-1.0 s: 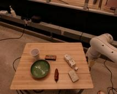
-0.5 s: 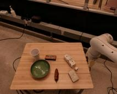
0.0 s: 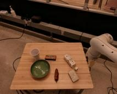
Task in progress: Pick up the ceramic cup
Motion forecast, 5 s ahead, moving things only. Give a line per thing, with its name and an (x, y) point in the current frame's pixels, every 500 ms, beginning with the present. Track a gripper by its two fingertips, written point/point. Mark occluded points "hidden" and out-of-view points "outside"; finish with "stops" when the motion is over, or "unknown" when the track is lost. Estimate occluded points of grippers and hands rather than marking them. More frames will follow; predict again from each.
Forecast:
robot's right gripper: (90, 67)/(87, 56) (90, 67)/(87, 56) (90, 67)/(87, 56) (90, 66)/(87, 55) (82, 58)/(76, 49) (68, 53)/(60, 47) (56, 51)/(46, 47) (55, 50)/(45, 46) (52, 50)/(42, 46) (48, 51)/(38, 47) (46, 53)/(36, 50)

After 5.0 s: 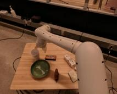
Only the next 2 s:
translucent white cup: (35, 54) (35, 54) (35, 54) (35, 54) (35, 52)
robot's right gripper: (46, 53)/(36, 50) (45, 56)/(36, 53) (44, 56)/(35, 53) (41, 55)/(38, 54) (39, 54)/(37, 53)

